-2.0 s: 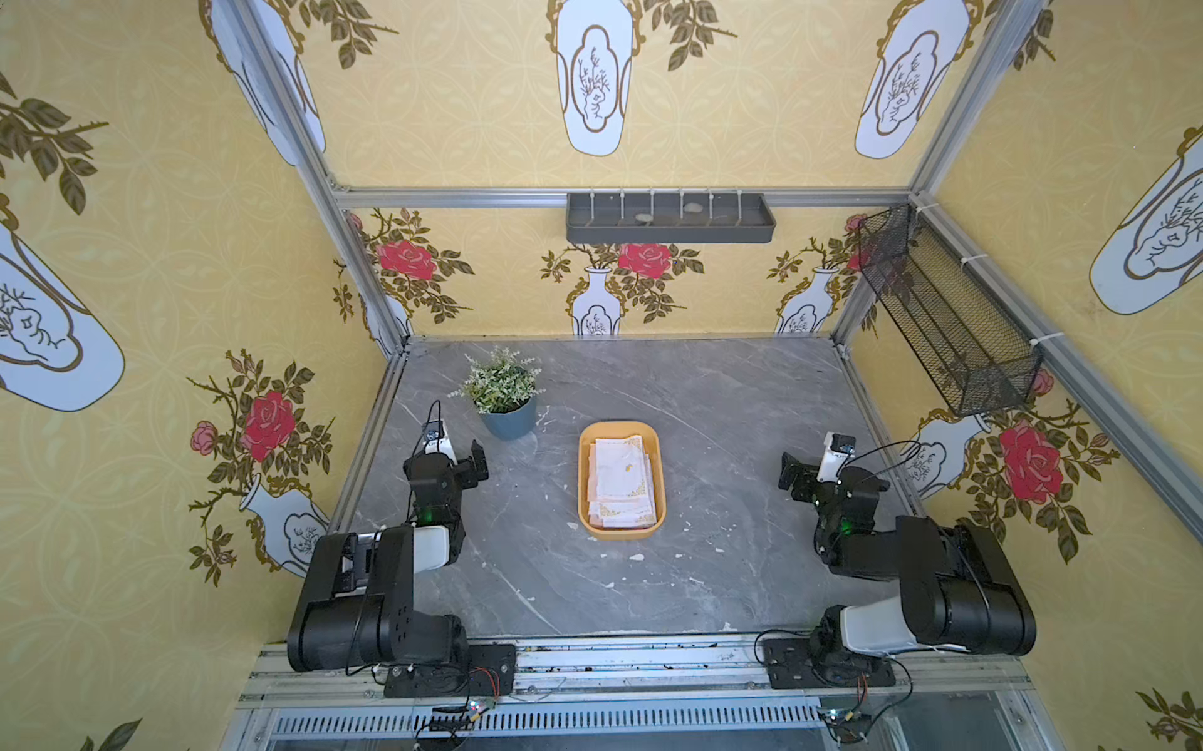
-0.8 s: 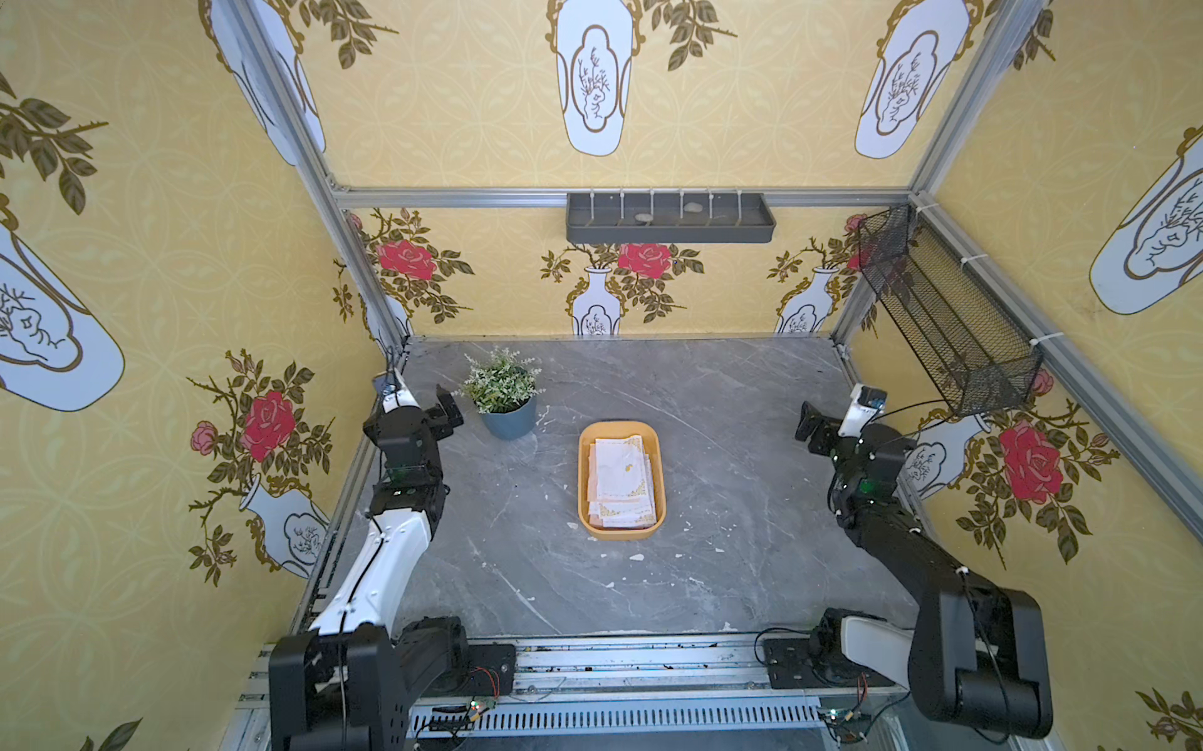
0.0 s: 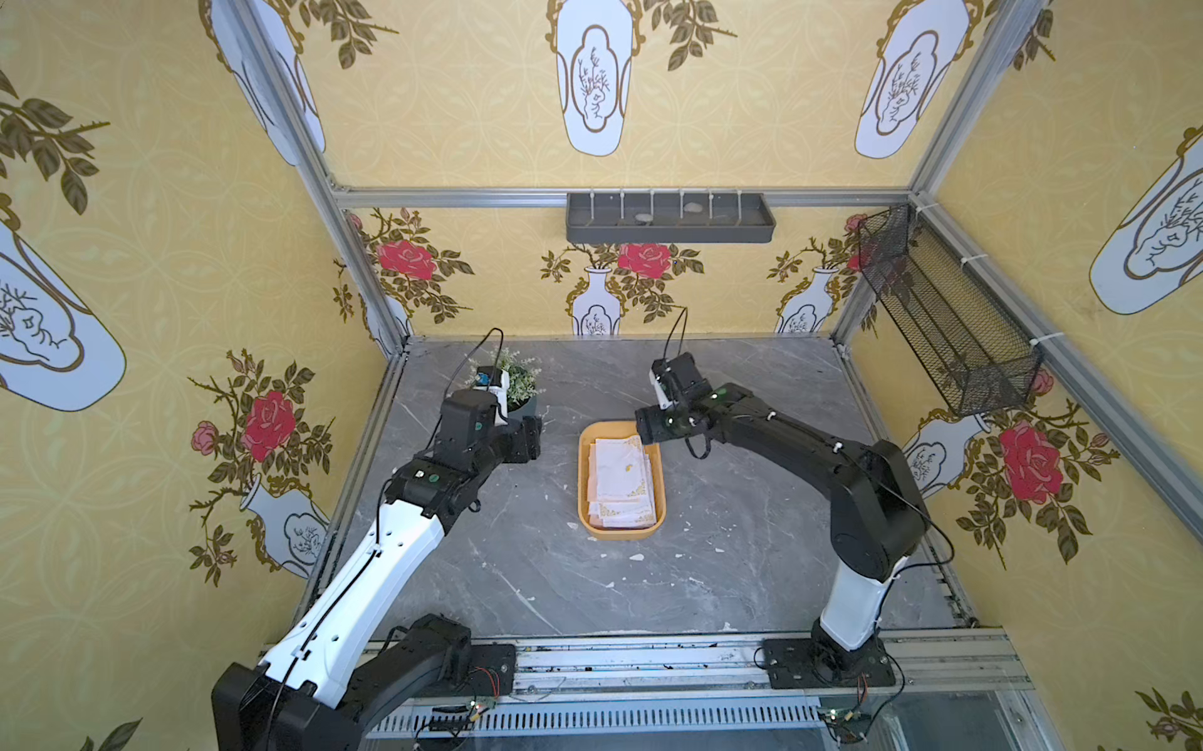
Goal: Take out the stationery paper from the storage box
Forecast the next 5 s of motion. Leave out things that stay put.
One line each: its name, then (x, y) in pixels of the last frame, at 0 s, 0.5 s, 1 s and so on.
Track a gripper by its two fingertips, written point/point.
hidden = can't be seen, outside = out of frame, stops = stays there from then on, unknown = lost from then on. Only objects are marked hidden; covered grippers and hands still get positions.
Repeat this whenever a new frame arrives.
orange storage box: (620, 479) (628, 479) (653, 478) (678, 477) (692, 477) stops
white paper with yellow motif: (620, 473) (630, 471) (653, 471) (676, 471) (688, 471) (688, 471) (688, 468) (694, 444) (696, 430) (688, 431) (676, 433)
robot's left gripper: (503, 422)/(539, 422) (506, 454)/(541, 452) (515, 460)/(548, 459) (524, 461)/(556, 460) (524, 462)/(556, 461) (524, 463)/(557, 462) (530, 464)/(562, 463) (570, 450)/(599, 449) (595, 434)/(613, 432) (624, 443)/(639, 440) (650, 437)/(658, 436)
robot's right gripper: (640, 427)/(676, 419) (662, 459)/(680, 457) (706, 457)/(709, 457) (692, 439)/(728, 438) (682, 460)/(714, 457) (694, 457)/(706, 457) (704, 441)/(705, 441) (706, 423)/(708, 423) (714, 411)/(717, 411) (694, 409)/(695, 409) (679, 409)/(681, 409)

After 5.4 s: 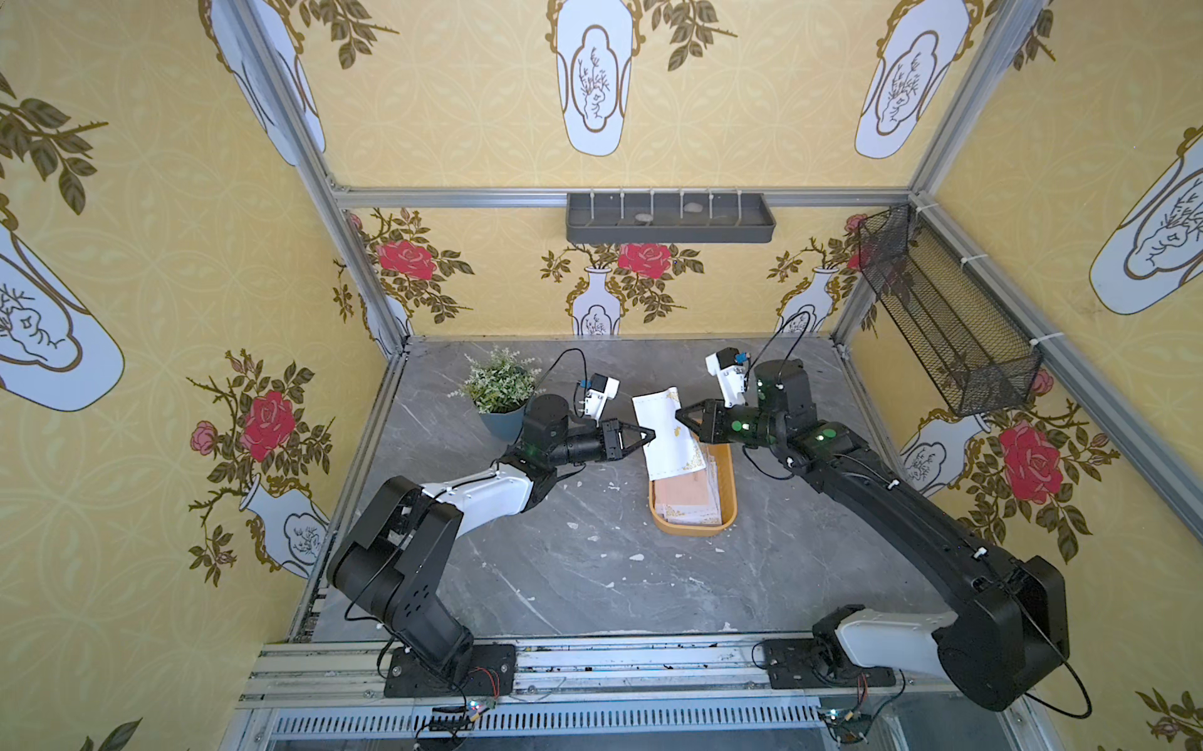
white paper with yellow motif: (667, 434) (659, 439) (657, 443) (658, 443) (657, 445) (656, 448) (653, 449) (646, 448) (637, 447) (624, 448) (585, 450)
robot's left gripper: (654, 435)/(654, 435) (638, 439)/(638, 439) (641, 444)/(641, 444) (641, 445)/(641, 445) (640, 446)/(640, 446) (638, 449)/(638, 449) (635, 451)/(635, 451) (632, 451)/(632, 451) (623, 448)/(623, 448) (615, 451)/(615, 452) (580, 450)/(581, 449)
robot's right gripper: (675, 414)/(679, 414) (721, 405)/(736, 409) (698, 418)/(683, 414) (671, 431)/(659, 428) (668, 430)/(665, 429) (673, 428)/(665, 427) (671, 427)/(666, 426) (655, 432)/(653, 432) (645, 446)/(645, 446) stops

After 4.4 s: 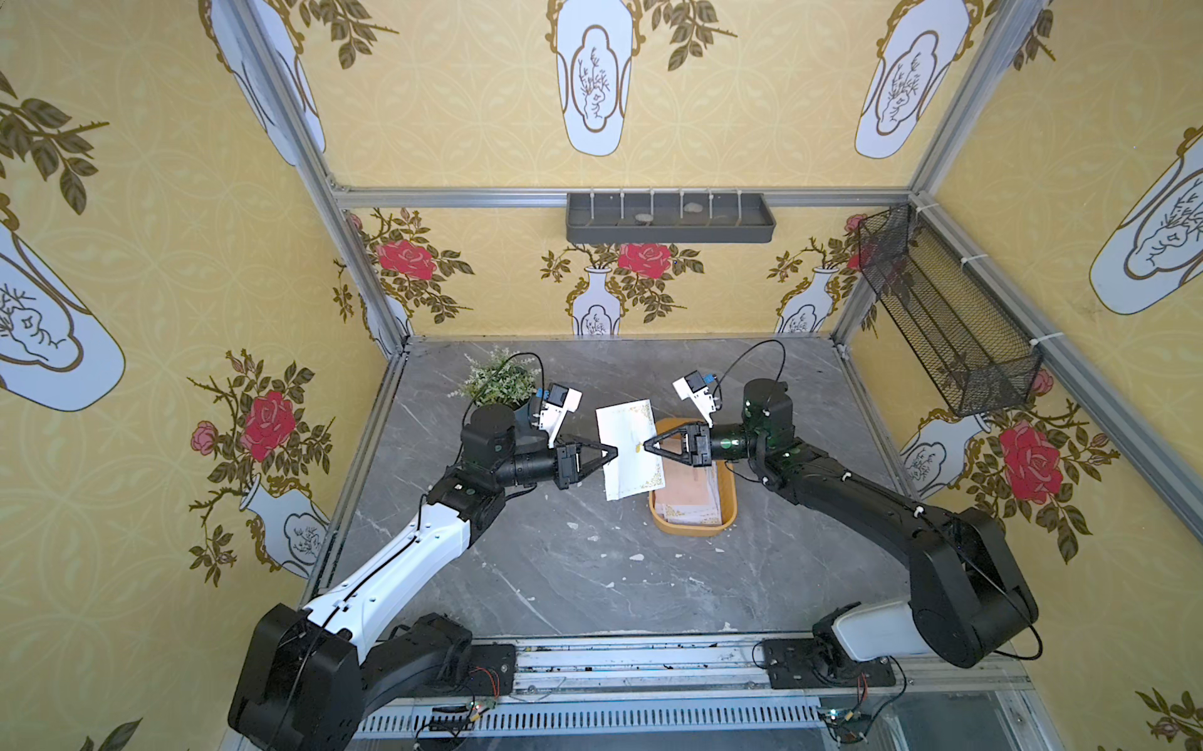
white paper with yellow motif: (630, 449) (586, 447) (577, 467) (575, 477) stops
pink paper sheet: (684, 475) (684, 475) (684, 475) (684, 475) (684, 475) (685, 474) (687, 464) (690, 443) (671, 428) (657, 429) (646, 430)
robot's left gripper: (616, 451)/(616, 452) (582, 446)/(583, 446) (567, 465)/(568, 465) (520, 466)/(555, 462) (495, 462)/(527, 457) (493, 463)/(522, 459) (506, 464)/(536, 460) (567, 448)/(592, 449) (598, 437)/(610, 444) (627, 438)/(634, 445) (631, 440)/(631, 440)
robot's right gripper: (645, 445)/(646, 445) (643, 444)/(651, 443) (649, 451)/(672, 451) (670, 465)/(699, 463) (688, 455)/(712, 453) (692, 454)/(698, 453) (695, 440)/(695, 440) (701, 414)/(701, 414) (689, 397)/(689, 397) (670, 394)/(670, 394) (666, 396)/(666, 396)

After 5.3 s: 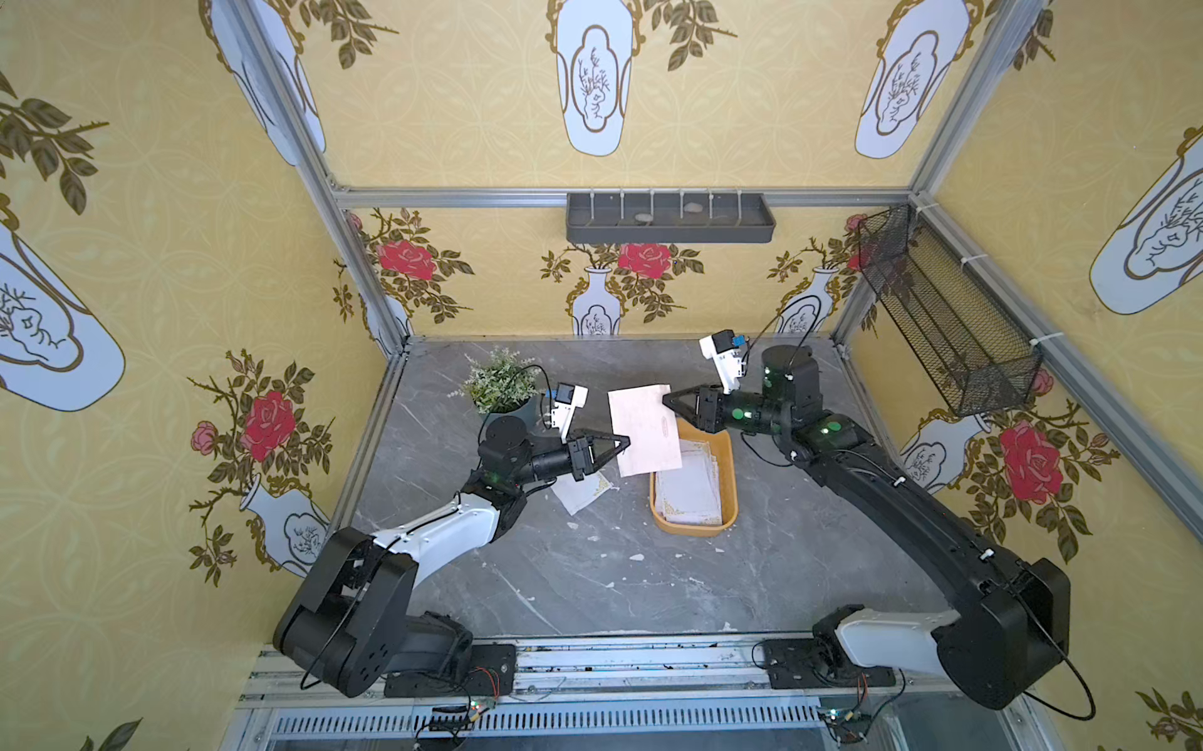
pink paper sheet: (645, 430) (616, 430) (581, 441) (587, 452) stops
plant in blue pot: (504, 394) (504, 394) (504, 394) (504, 394) (504, 394) (504, 394) (504, 394) (501, 393) (497, 391) (488, 383) (478, 376)
robot's left gripper: (629, 441)/(629, 441) (591, 436)/(592, 436) (572, 453)/(573, 453) (582, 463)/(583, 462) (562, 465)/(592, 457) (506, 454)/(554, 450) (486, 449)/(533, 443) (488, 439)/(532, 427) (483, 435)/(524, 420) (474, 426)/(514, 408) (468, 416)/(506, 397)

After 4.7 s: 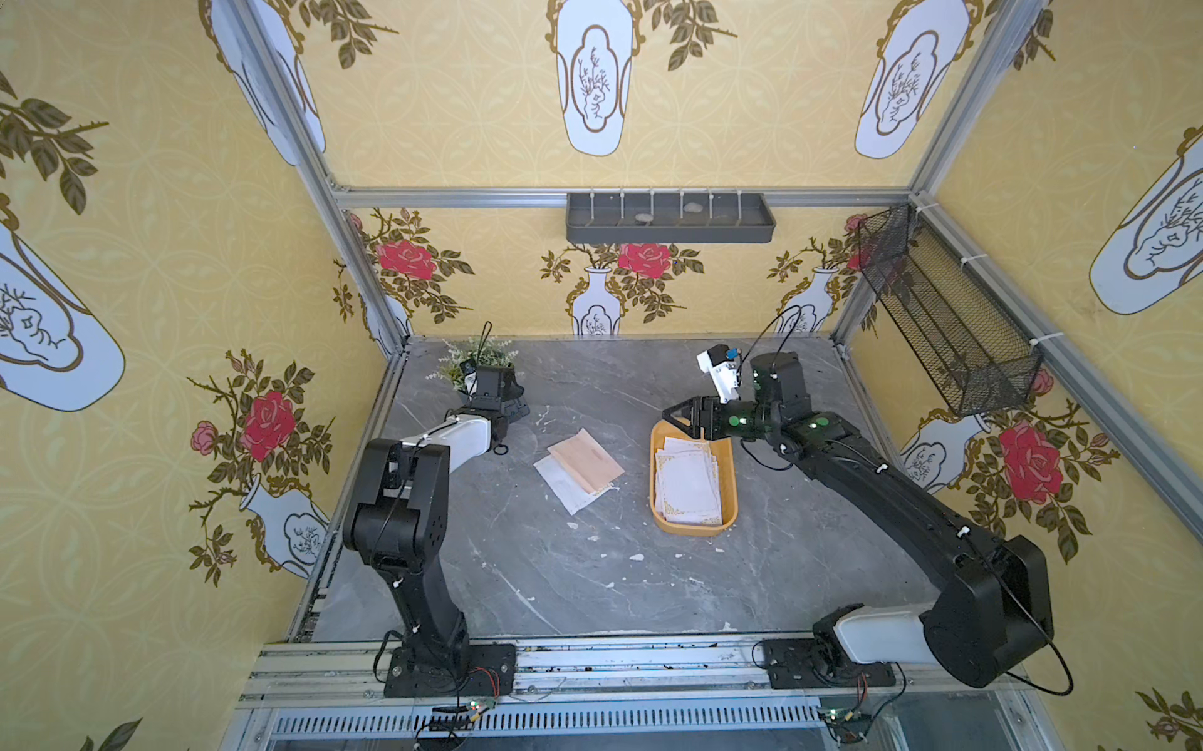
robot's left gripper: (471, 416)/(510, 398) (464, 414)/(502, 394) (482, 430)/(519, 413) (522, 435)/(539, 430) (530, 443)/(544, 438) (531, 444)/(544, 439) (539, 447)/(552, 442) (555, 445)/(568, 441) stops
robot's right gripper: (664, 414)/(681, 412) (666, 411)/(683, 409) (672, 418)/(692, 418) (695, 457)/(715, 457) (694, 458)/(711, 458) (696, 457)/(701, 457) (700, 442)/(701, 442) (700, 444)/(711, 443) (695, 443)/(708, 441) (694, 456)/(705, 454) (697, 449)/(697, 449)

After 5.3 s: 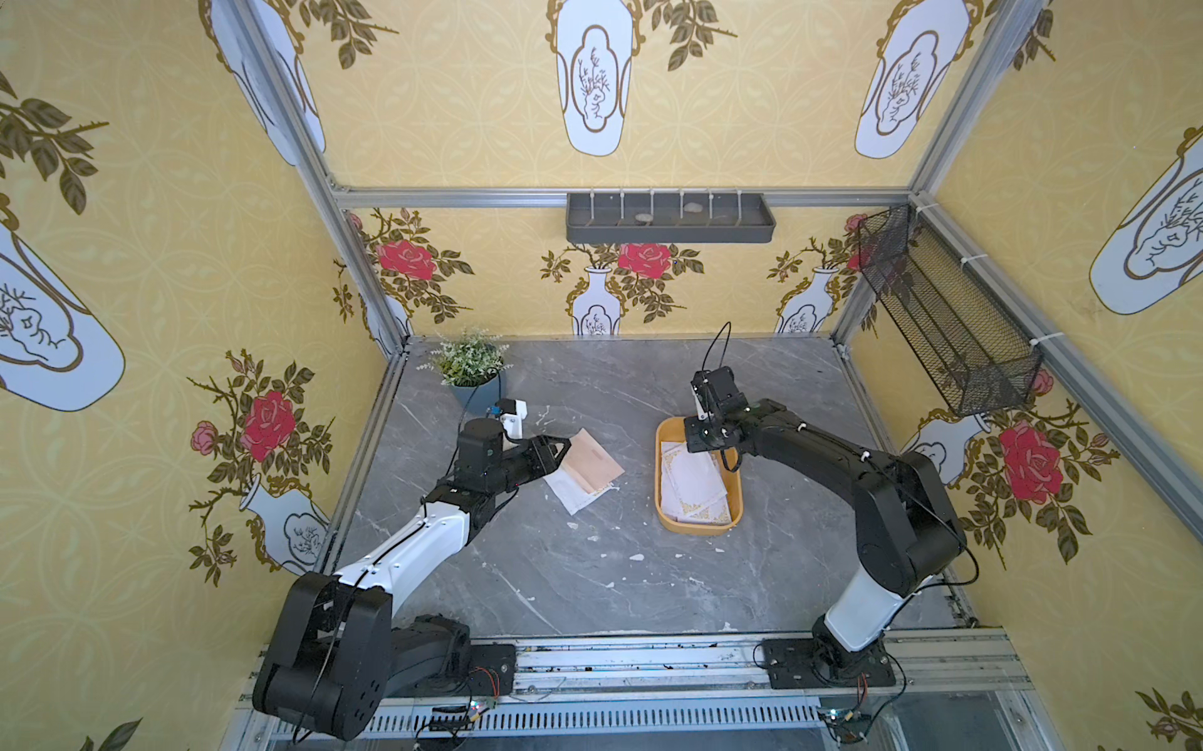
white paper with ornate border: (697, 475) (698, 479) (699, 483) (701, 482) (702, 477) (700, 465) (696, 450) (678, 449) (674, 449) (671, 452) (665, 456)
robot's left gripper: (557, 448)/(570, 443) (567, 448)/(581, 440) (568, 448)/(582, 441) (568, 449)/(583, 441) (568, 449)/(583, 441) (568, 449)/(583, 442) (590, 444)/(606, 436) (645, 447)/(658, 440) (657, 444)/(659, 443) stops
robot's right gripper: (698, 434)/(699, 434) (699, 433)/(706, 433) (689, 440)/(711, 438) (690, 462)/(717, 458) (689, 464)/(713, 461) (700, 455)/(705, 455) (701, 429)/(708, 428) (675, 424)/(683, 424) (674, 424)/(682, 423) (690, 416)/(723, 414) (689, 425)/(698, 423)

